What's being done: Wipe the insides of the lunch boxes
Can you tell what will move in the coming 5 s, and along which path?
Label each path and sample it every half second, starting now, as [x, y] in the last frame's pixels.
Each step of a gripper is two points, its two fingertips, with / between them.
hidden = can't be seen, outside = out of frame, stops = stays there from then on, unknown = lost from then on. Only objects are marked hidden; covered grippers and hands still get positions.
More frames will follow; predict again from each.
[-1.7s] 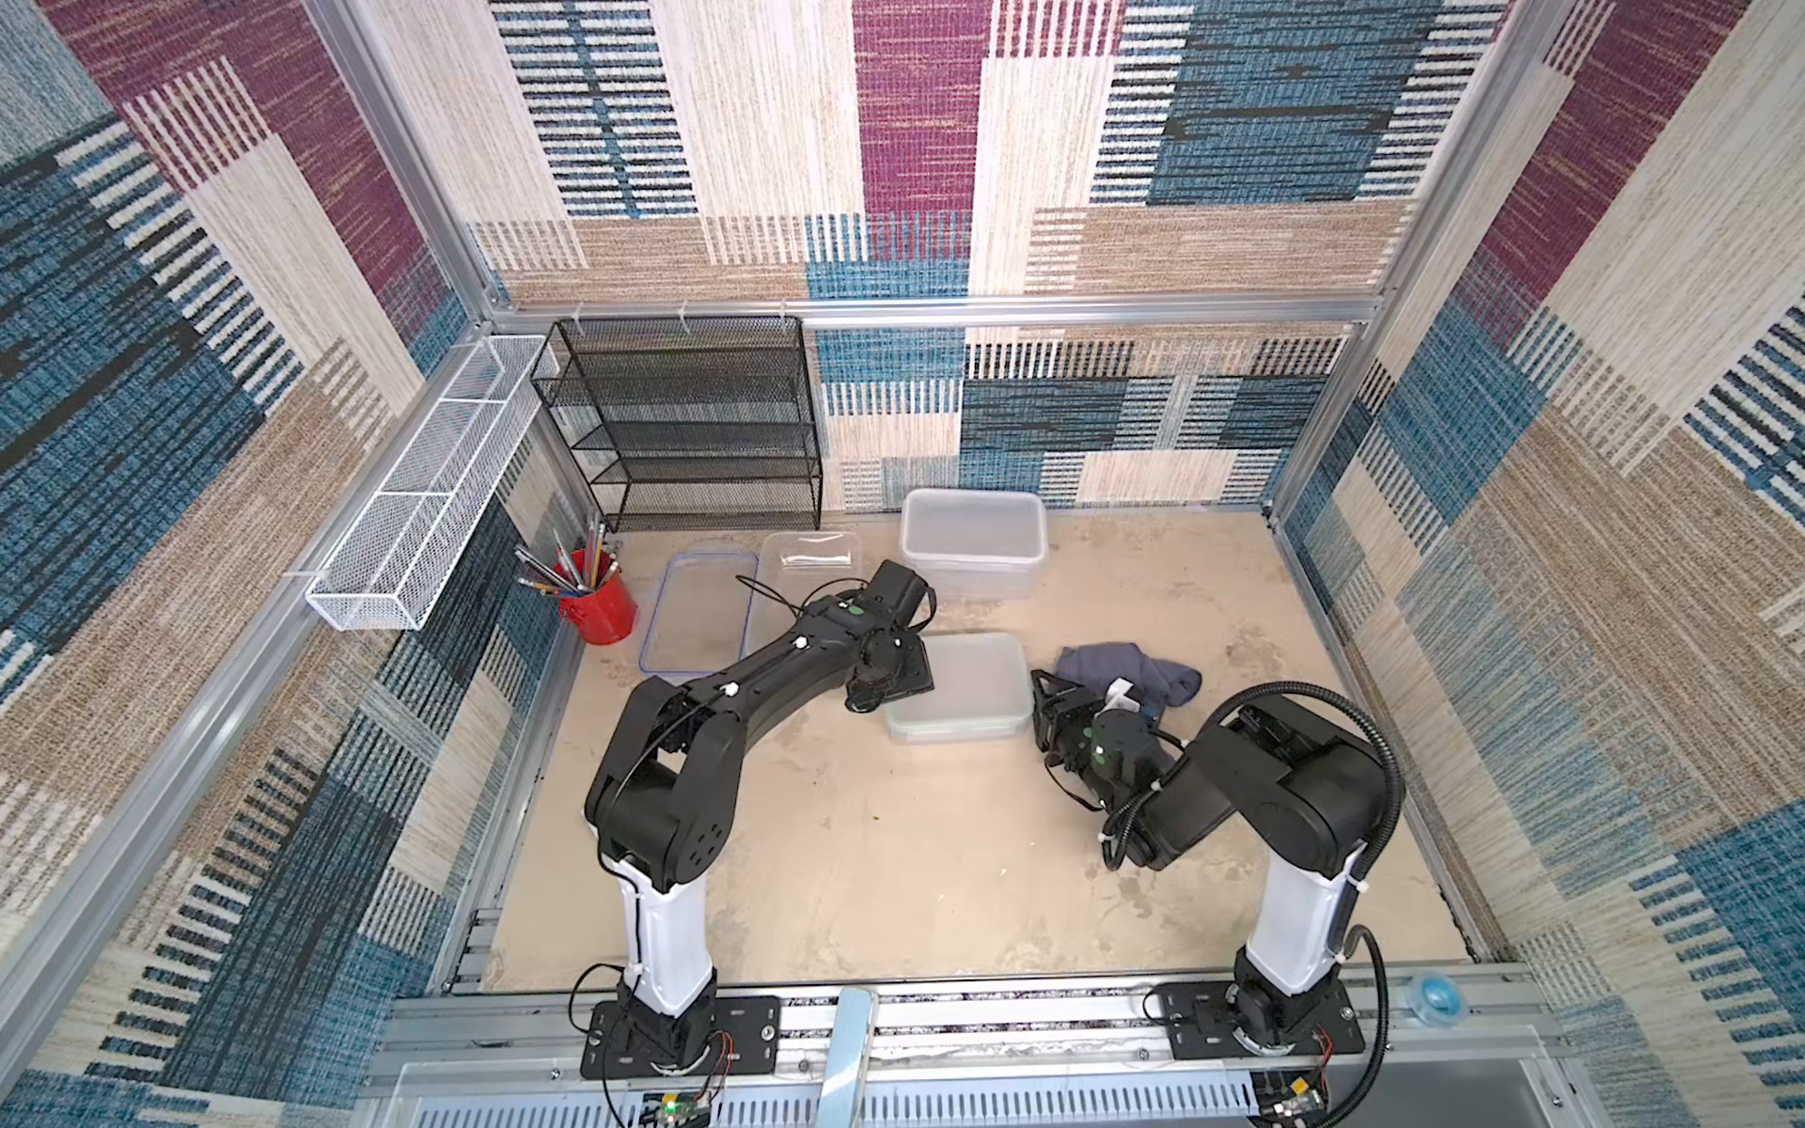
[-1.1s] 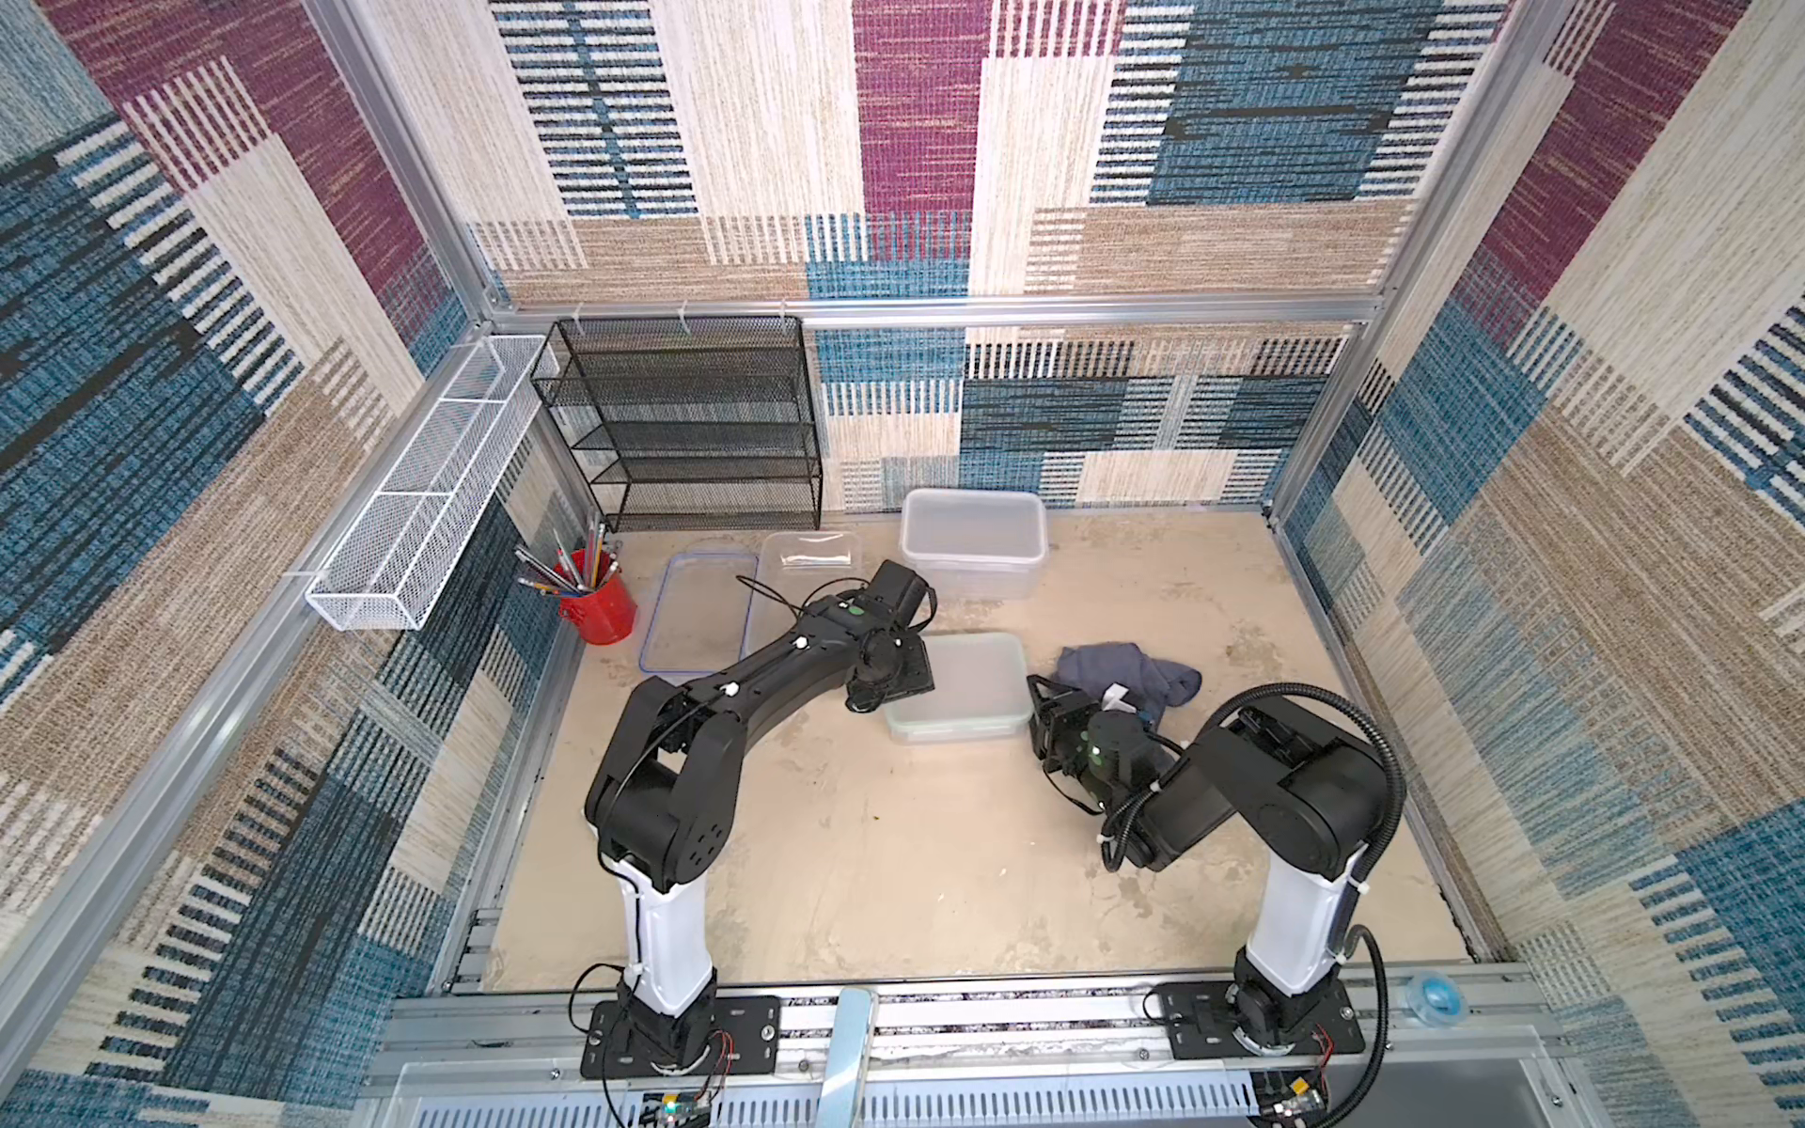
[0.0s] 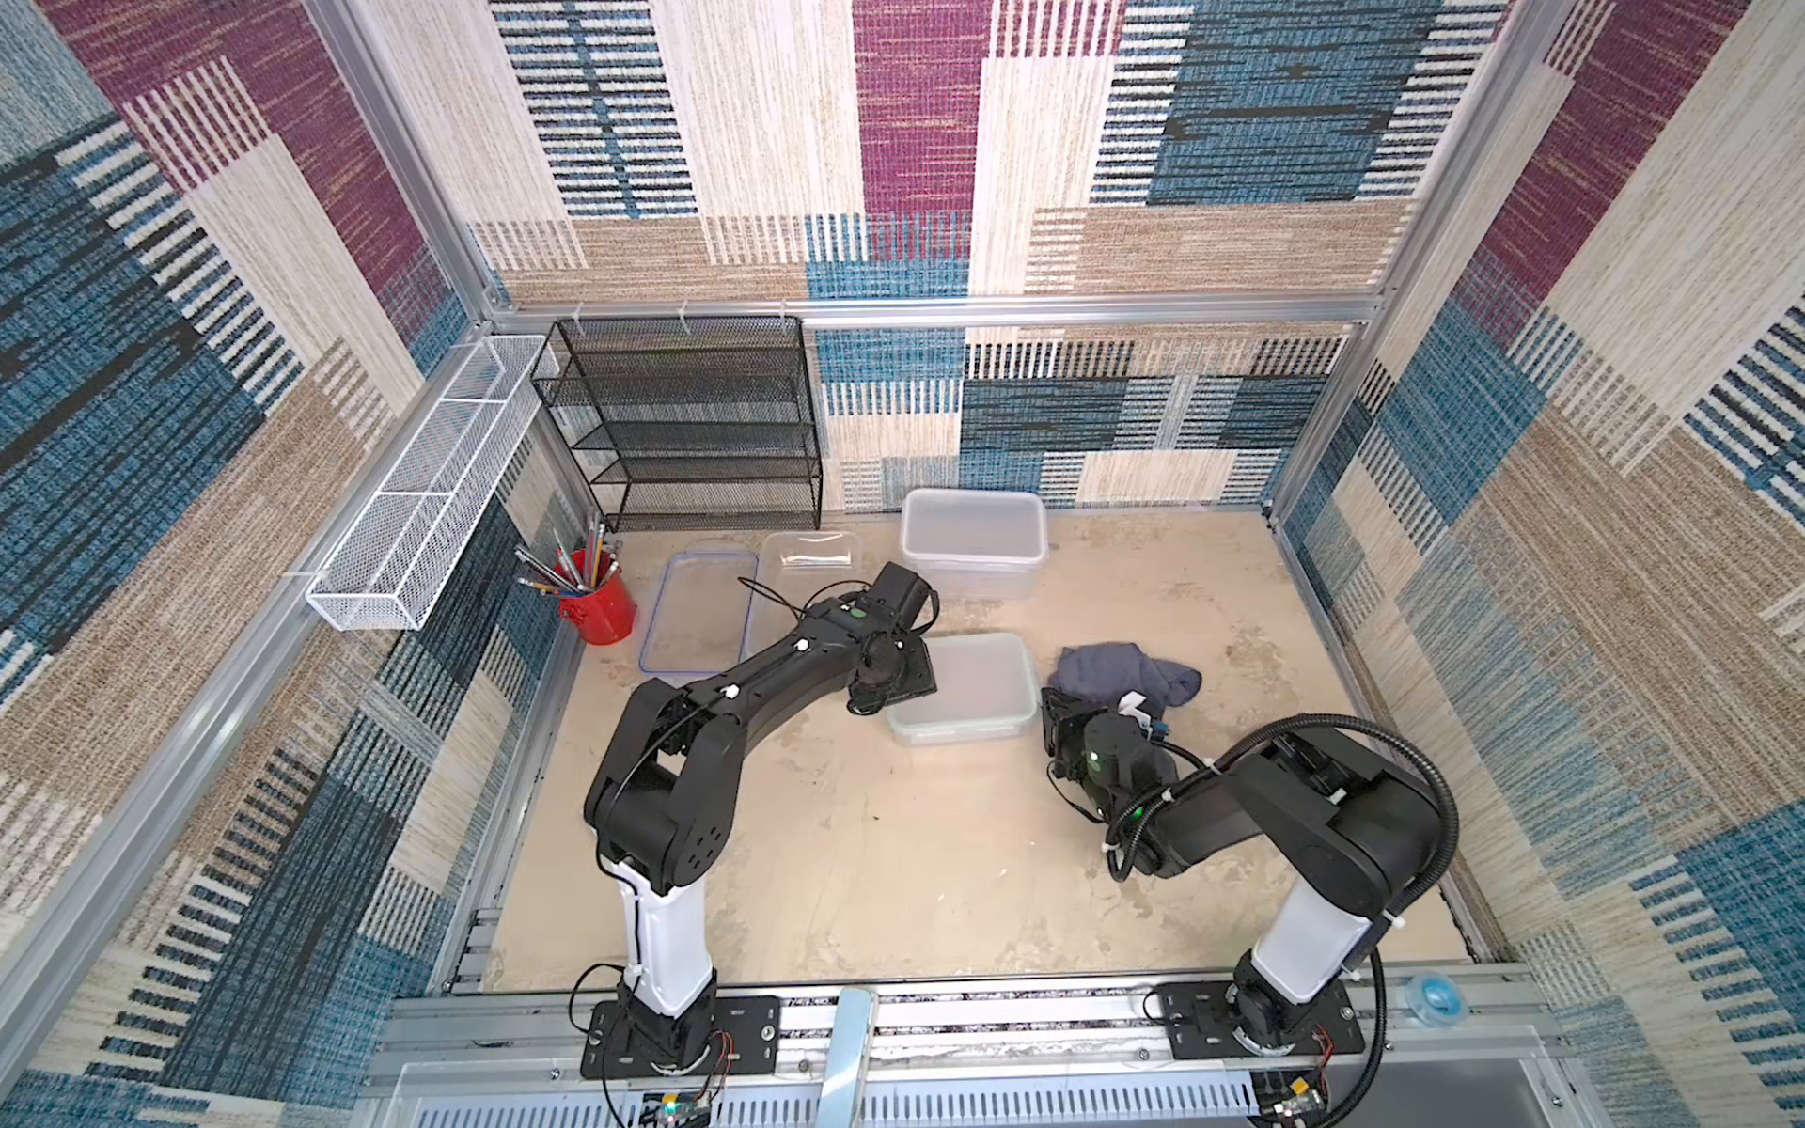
robot's left gripper: [892, 700]/[930, 689] [901, 700]/[939, 690] [901, 689]/[947, 680] [884, 642]/[937, 632] [886, 702]/[923, 672] [898, 731]/[923, 694] [905, 719]/[924, 682] [900, 714]/[918, 678] [905, 710]/[922, 674] [906, 699]/[919, 665] [911, 687]/[916, 669]
robot's right gripper: [1043, 689]/[1043, 696] [1060, 686]/[1063, 693] [1074, 657]/[1105, 702] [1018, 642]/[1020, 643] [995, 662]/[996, 662] [994, 666]/[994, 666] [999, 678]/[999, 678] stops

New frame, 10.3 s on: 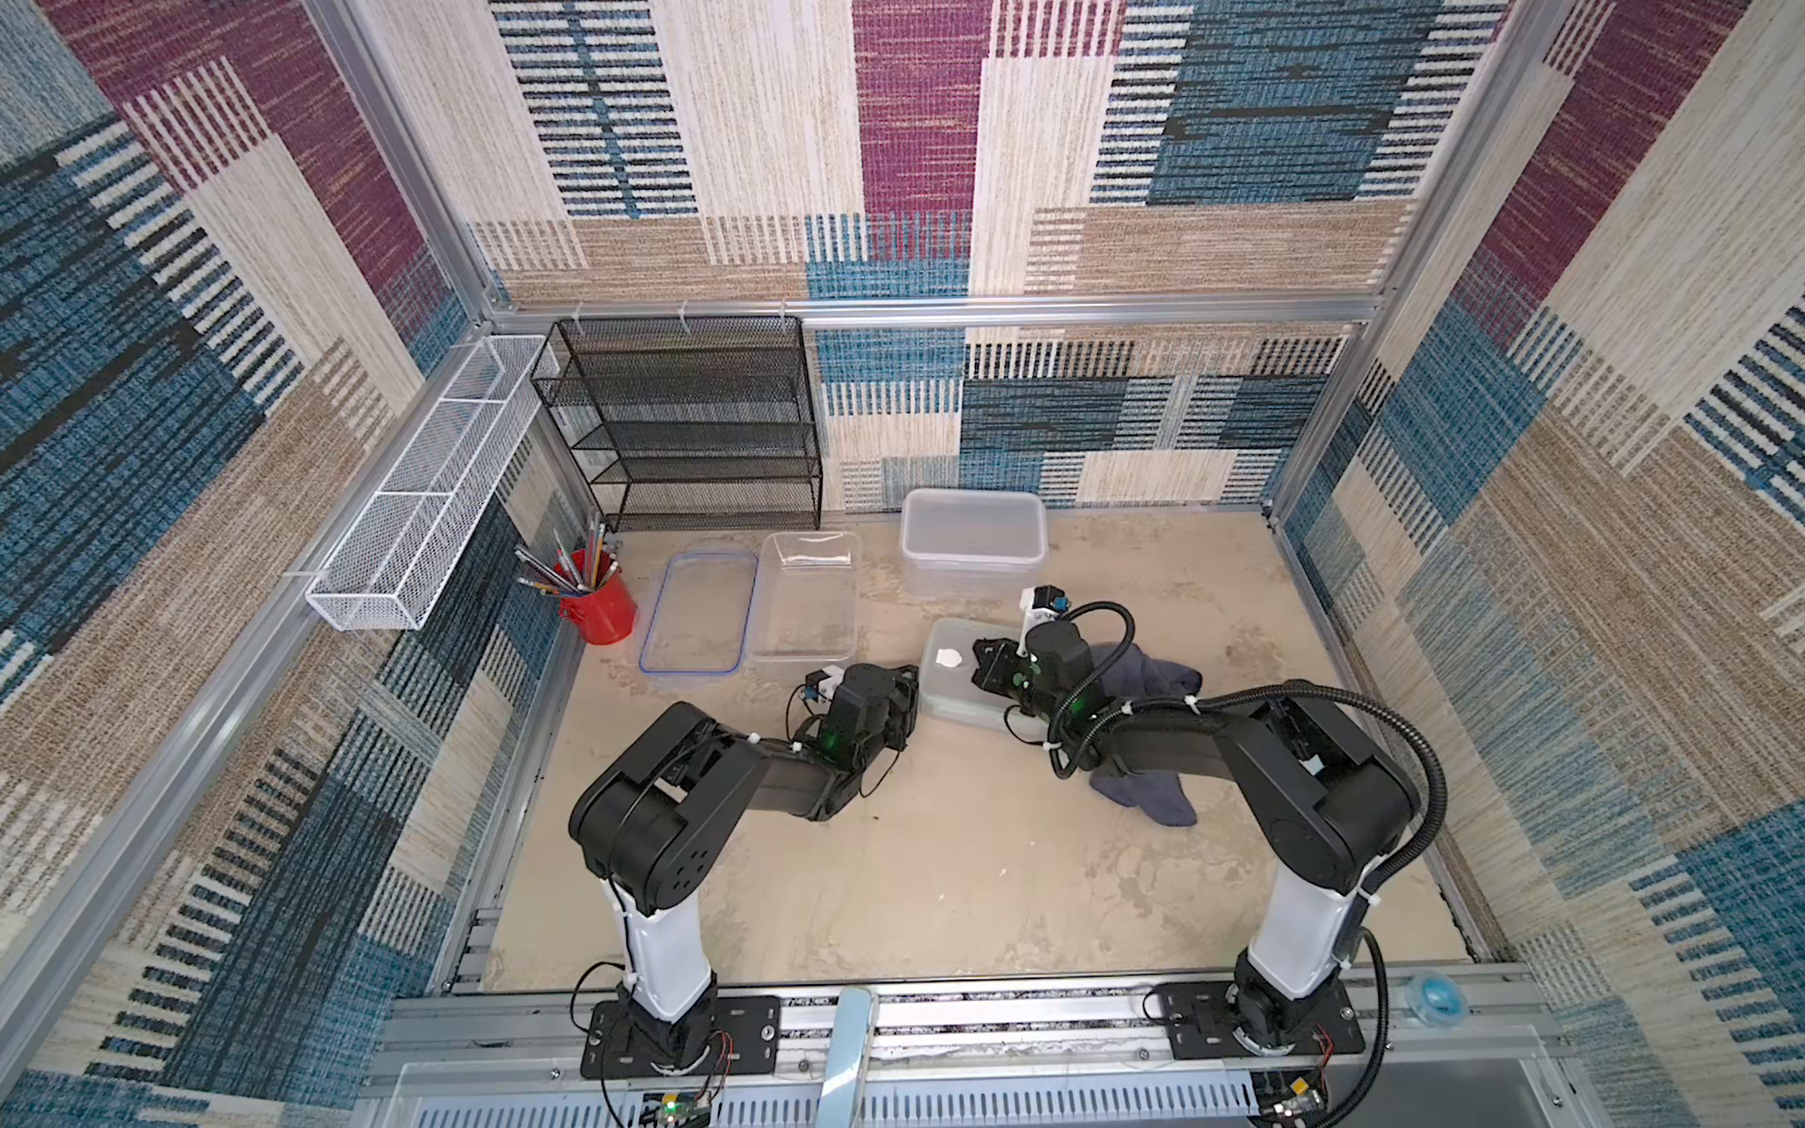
robot's left gripper: [917, 683]/[918, 668] [914, 675]/[916, 664] [910, 660]/[916, 643] [872, 653]/[900, 620] [907, 710]/[945, 678] [925, 716]/[963, 685] [917, 694]/[957, 667] [906, 691]/[947, 667] [894, 703]/[936, 679] [906, 703]/[947, 678] [913, 702]/[951, 677]
robot's right gripper: [978, 659]/[978, 659] [977, 657]/[977, 657] [975, 655]/[975, 655] [967, 627]/[973, 628] [994, 600]/[1047, 599] [991, 641]/[1044, 640] [984, 674]/[1029, 681] [980, 677]/[1028, 688] [997, 694]/[1039, 714] [1000, 686]/[1024, 712] [1005, 694]/[1021, 725]

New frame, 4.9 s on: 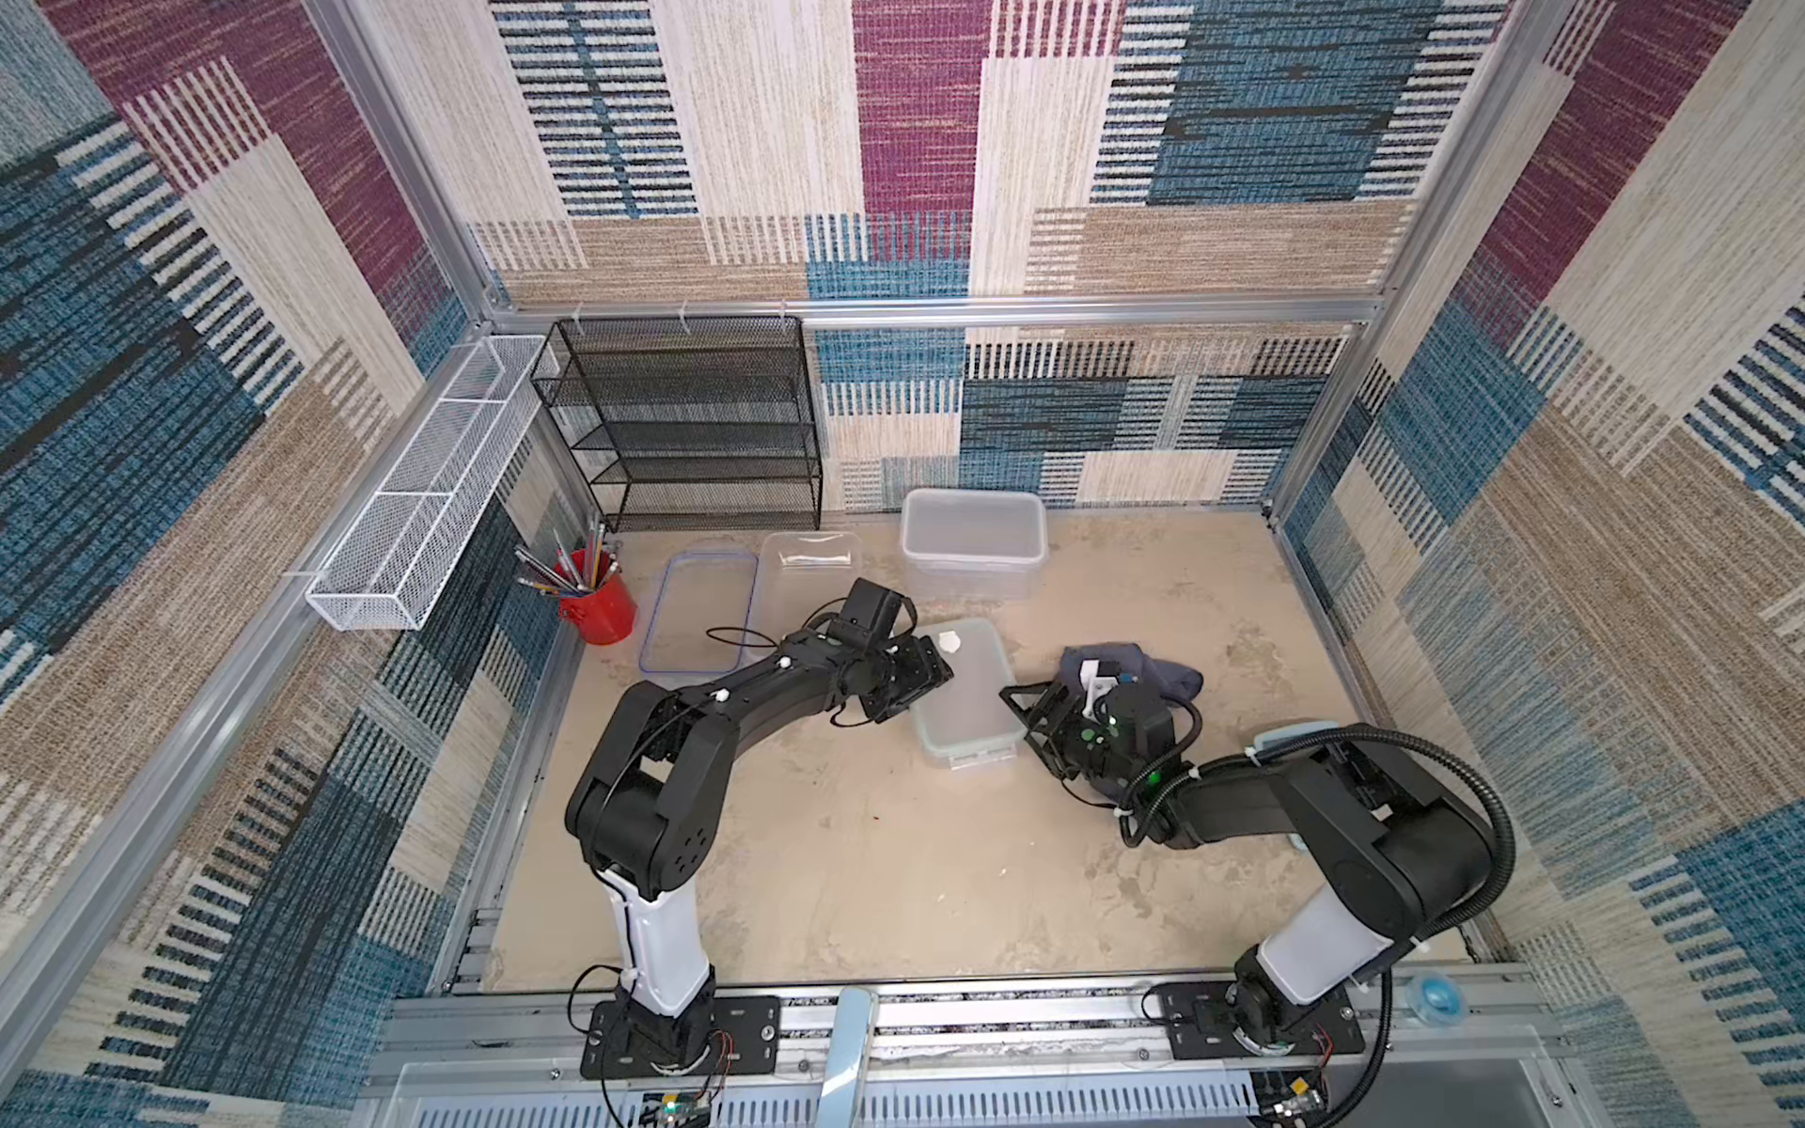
robot's right gripper: [1002, 693]/[1021, 725] [1015, 688]/[1020, 715] [1018, 686]/[1016, 711] [1016, 688]/[1015, 704] [1017, 690]/[1016, 705] [1018, 685]/[1019, 698] [1018, 675]/[1021, 688] [1020, 673]/[1028, 685] [1024, 676]/[1037, 688] [1034, 692]/[1044, 698] [1019, 606]/[1070, 633]

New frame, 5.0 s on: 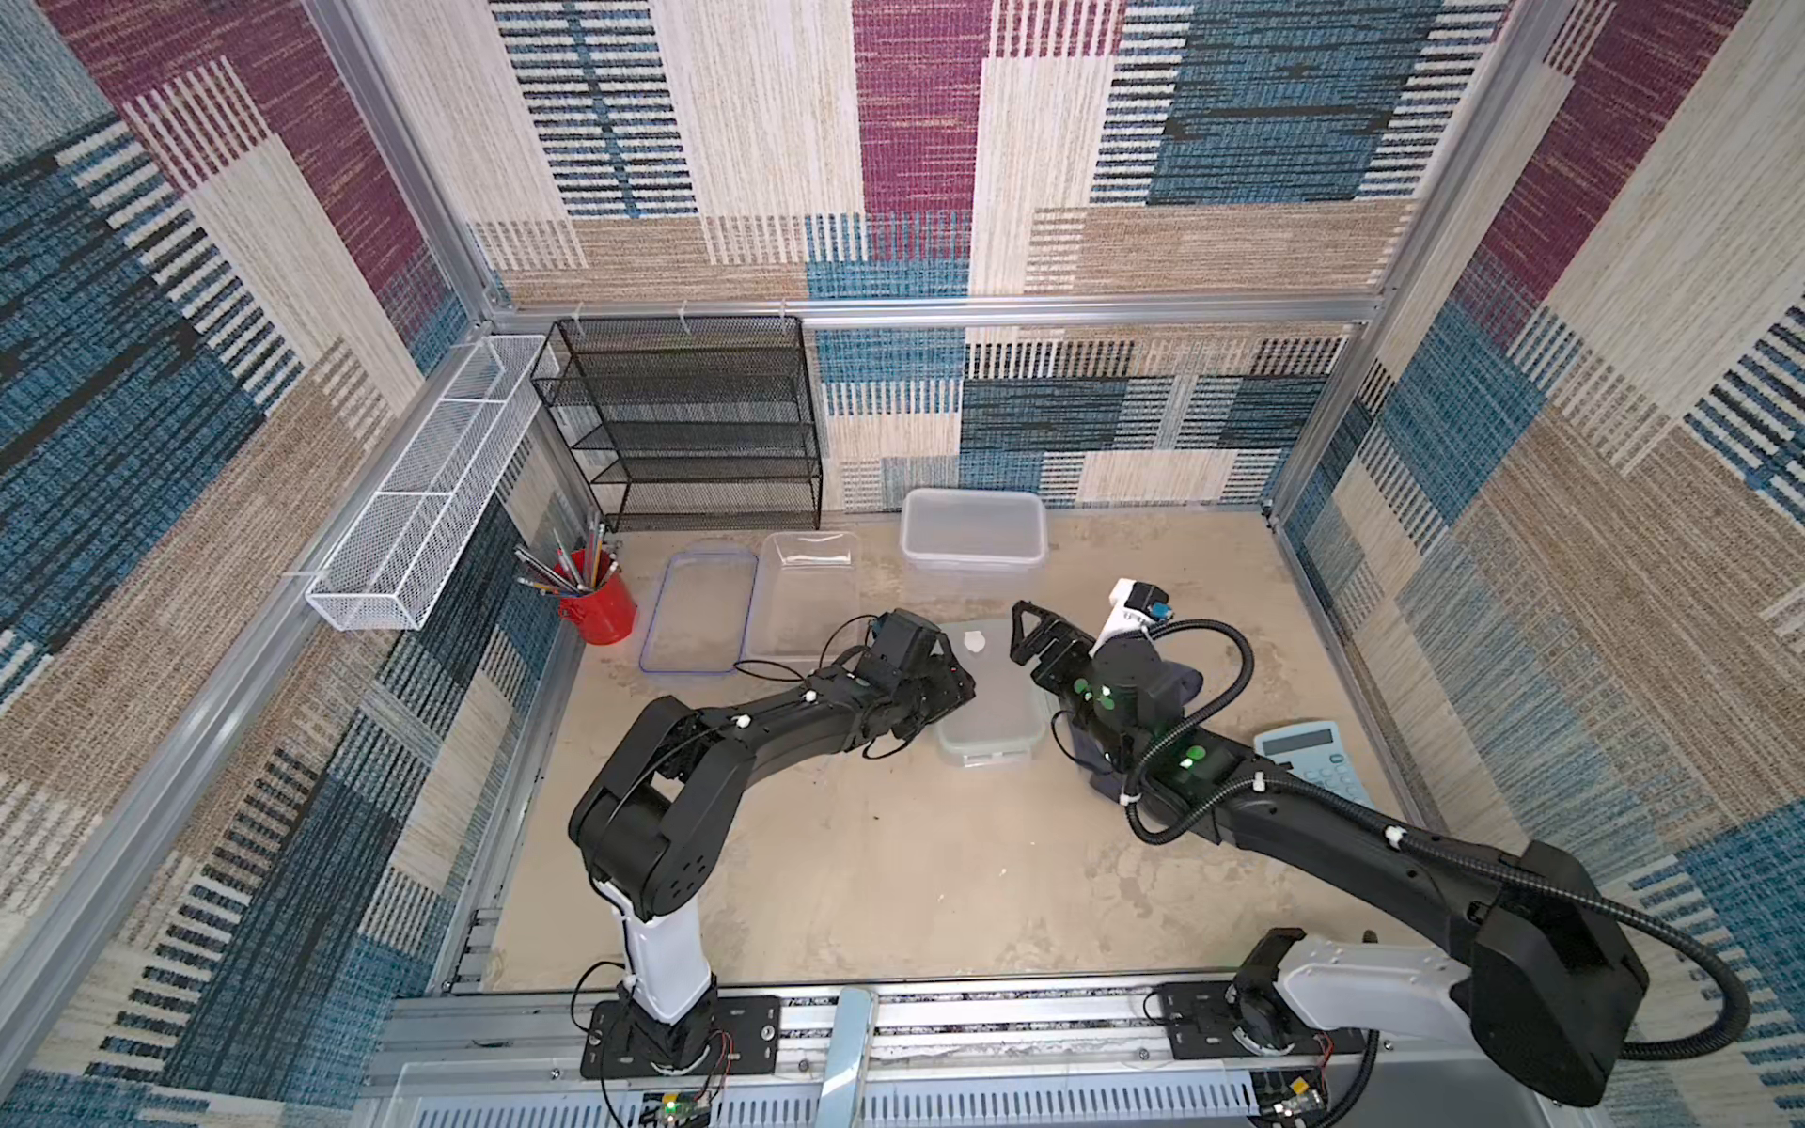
robot's left gripper: [933, 713]/[972, 689] [923, 694]/[970, 676] [915, 677]/[965, 664] [886, 709]/[948, 688] [896, 735]/[945, 699] [920, 733]/[949, 685] [919, 733]/[948, 683] [886, 741]/[927, 692] [877, 749]/[919, 700] [888, 747]/[917, 694] [904, 728]/[919, 676]
robot's right gripper: [1019, 606]/[1070, 633] [988, 632]/[1020, 640] [960, 630]/[960, 630] [945, 641]/[945, 641] [948, 650]/[948, 650] [986, 642]/[986, 642] [997, 647]/[1057, 646] [984, 685]/[1037, 695] [974, 696]/[1026, 709] [1002, 638]/[1033, 642] [963, 675]/[964, 675]

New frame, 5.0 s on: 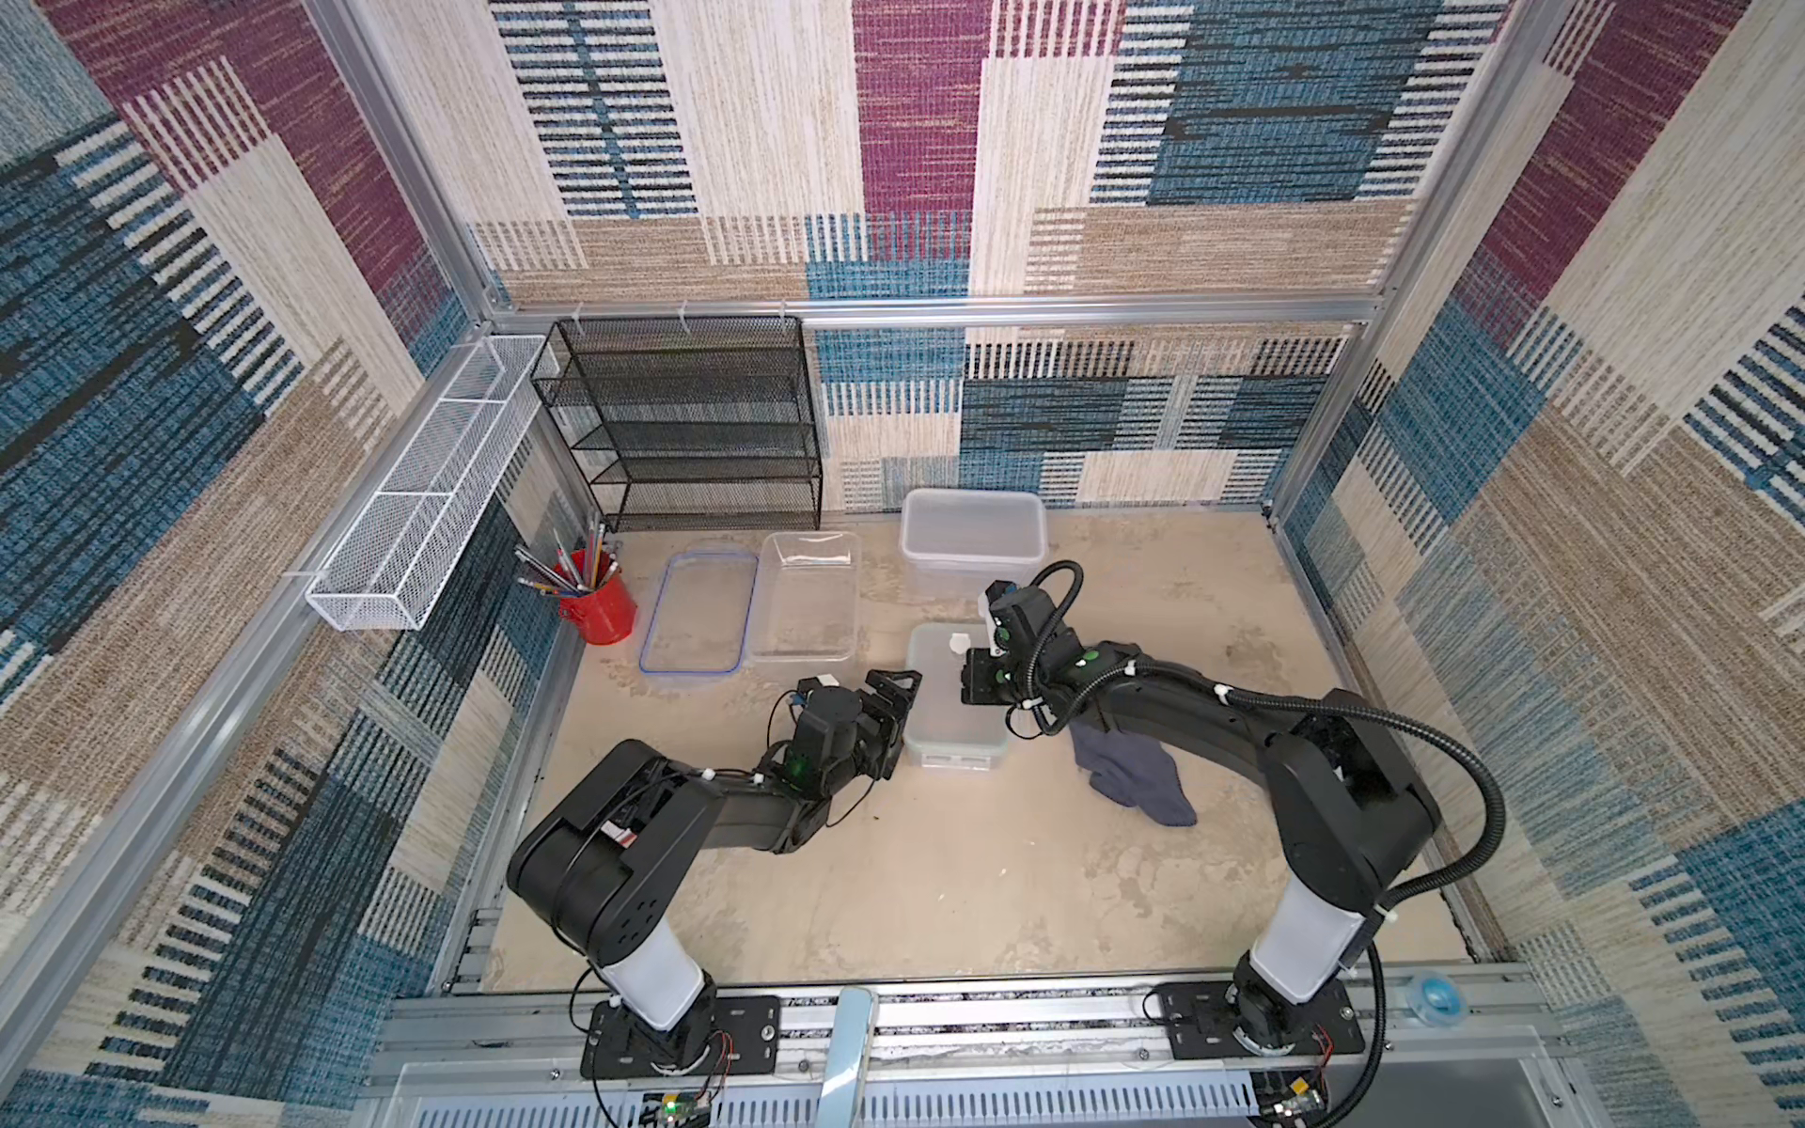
robot's left gripper: [904, 728]/[919, 676] [902, 719]/[913, 676] [901, 717]/[908, 693] [898, 709]/[905, 681] [874, 726]/[888, 685] [891, 737]/[901, 693] [910, 735]/[912, 691] [913, 723]/[914, 690] [915, 708]/[915, 689] [914, 709]/[915, 692] [893, 692]/[903, 666]
robot's right gripper: [963, 675]/[964, 675] [934, 688]/[934, 688] [931, 698]/[931, 698] [934, 700]/[934, 700] [918, 681]/[925, 682] [948, 652]/[960, 652] [949, 654]/[950, 654] [953, 659]/[953, 659] [940, 672]/[940, 672] stops

